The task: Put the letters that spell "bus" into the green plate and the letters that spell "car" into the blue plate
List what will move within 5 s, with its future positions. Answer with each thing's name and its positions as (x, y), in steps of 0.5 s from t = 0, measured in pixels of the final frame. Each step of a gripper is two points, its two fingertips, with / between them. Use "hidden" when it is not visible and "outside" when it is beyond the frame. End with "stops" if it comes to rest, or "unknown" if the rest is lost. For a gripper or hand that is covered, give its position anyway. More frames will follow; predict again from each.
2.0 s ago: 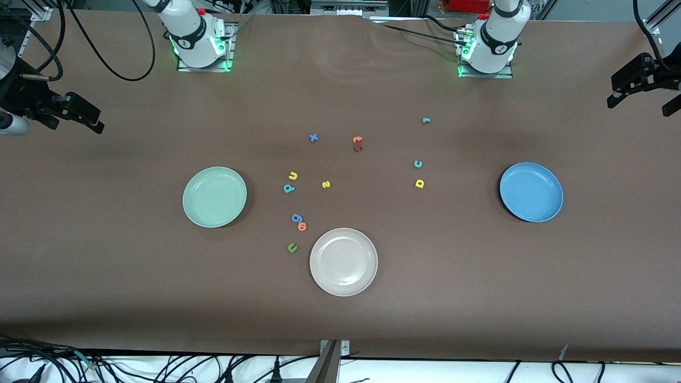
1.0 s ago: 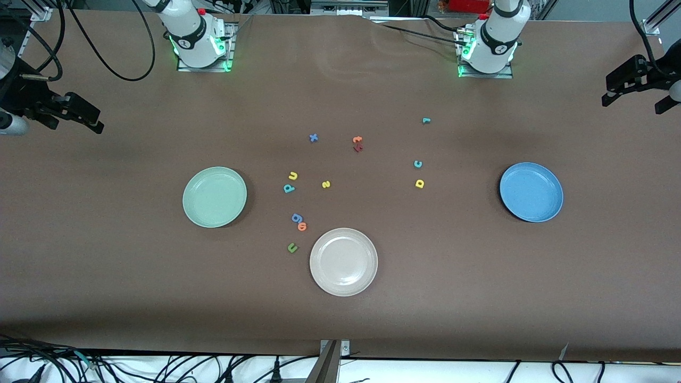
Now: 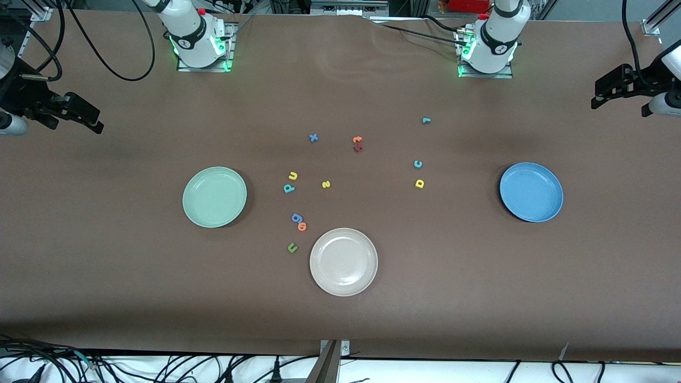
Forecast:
robot's left gripper: (594, 104)/(640, 111) (594, 104)/(640, 111) (594, 104)/(640, 111) (594, 104)/(640, 111) (594, 104)/(640, 111) (594, 104)/(640, 111) (594, 104)/(640, 111) (594, 104)/(639, 112) (557, 116)/(596, 127) (479, 142)/(511, 152) (431, 158)/(460, 164)
robot's right gripper: (59, 126)/(100, 131) (60, 126)/(101, 130) (61, 125)/(102, 129) (62, 124)/(103, 128) (62, 124)/(104, 128) (67, 122)/(108, 126) (148, 138)/(186, 137) (241, 172)/(272, 178) (288, 179)/(310, 187) (311, 182)/(327, 192) (319, 181)/(331, 189)

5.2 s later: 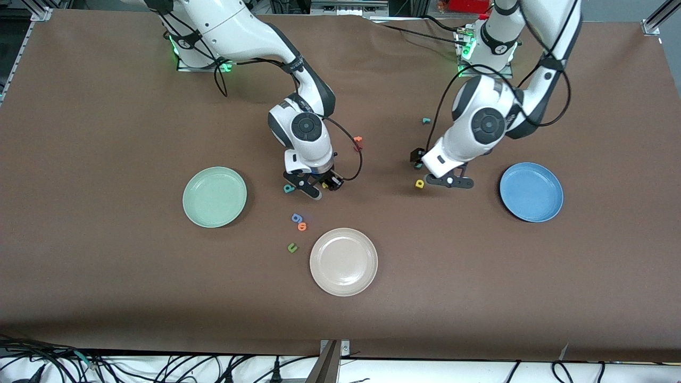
yellow letter s: (326, 184) (323, 187) hidden (222, 191) hidden hidden (222, 191) stops
robot's left gripper: (416, 162)/(443, 165) (405, 164)/(428, 169) (410, 160)/(431, 166) (409, 160)/(429, 165) (406, 159)/(425, 165) (409, 161)/(421, 165) (412, 163)/(419, 166) (445, 172)/(453, 175) (499, 179)/(507, 183) (522, 177)/(530, 181) (520, 180)/(530, 184)
robot's right gripper: (321, 182)/(330, 188) (321, 185)/(327, 189) (261, 183)/(269, 186) (209, 182)/(219, 185) (213, 178)/(241, 187) (270, 176)/(295, 189) (282, 174)/(305, 188) (285, 173)/(299, 180) stops

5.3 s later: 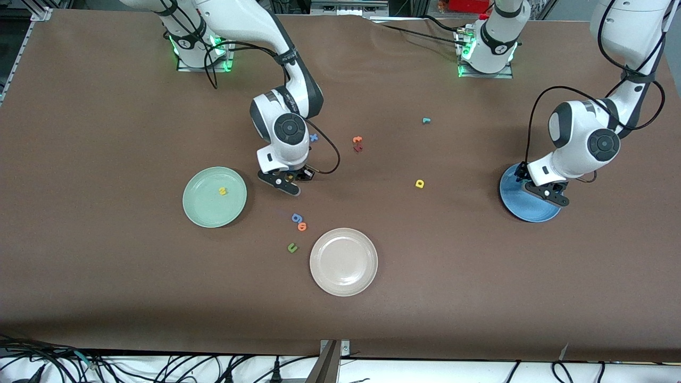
robot's left gripper: (519, 179)/(537, 187) (493, 173)/(515, 181) (446, 173)/(468, 180) (415, 179)/(436, 189) (412, 180)/(432, 190) (411, 182)/(430, 191) (416, 185)/(423, 189) (443, 190)/(450, 194) (517, 192)/(524, 198) (524, 194)/(531, 200) (519, 190)/(538, 204)
robot's right gripper: (288, 174)/(295, 177) (242, 174)/(251, 177) (200, 177)/(210, 180) (210, 178)/(226, 182) (262, 184)/(275, 190) (284, 189)/(292, 197) (281, 186)/(290, 195) (283, 181)/(292, 191) (286, 183)/(291, 189) stops

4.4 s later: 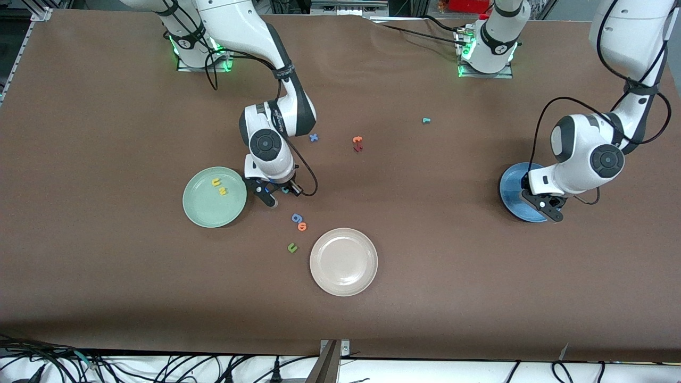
teal letter b: (285, 190) (282, 190) hidden hidden (225, 205) stops
robot's left gripper: (525, 194)/(532, 199) (520, 192)/(537, 205) (498, 171)/(519, 186) (439, 144)/(463, 151) (432, 134)/(455, 141) (414, 120)/(437, 125) (417, 116)/(439, 121) (419, 116)/(438, 120) (418, 119)/(436, 122) (419, 120)/(433, 123) (421, 121)/(430, 123)
robot's right gripper: (285, 184)/(290, 189) (286, 186)/(288, 188) (265, 187)/(267, 188) (223, 184)/(226, 186) (211, 180)/(230, 190) (202, 183)/(231, 197) (152, 166)/(188, 177) (117, 159)/(155, 169) (74, 151)/(116, 158) (81, 139)/(121, 145) (75, 130)/(116, 136)

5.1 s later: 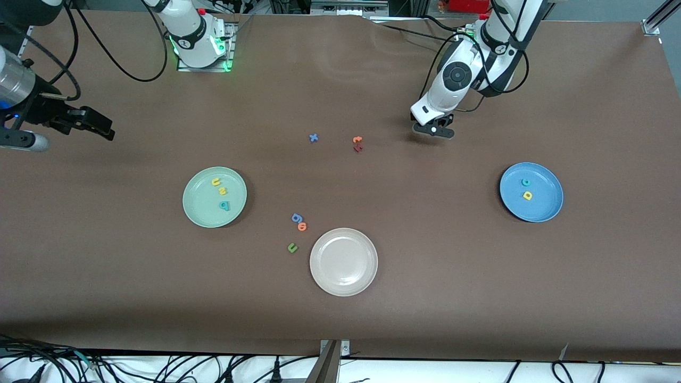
robot's left gripper: (421, 123)/(430, 125) (439, 137)/(448, 139) (490, 153)/(499, 157) (522, 171)/(532, 174) (526, 186)/(536, 190) (519, 188)/(542, 195) (548, 171)/(579, 182) (589, 145)/(627, 156) (620, 132)/(666, 144) (600, 122)/(643, 130) (575, 114)/(617, 120)

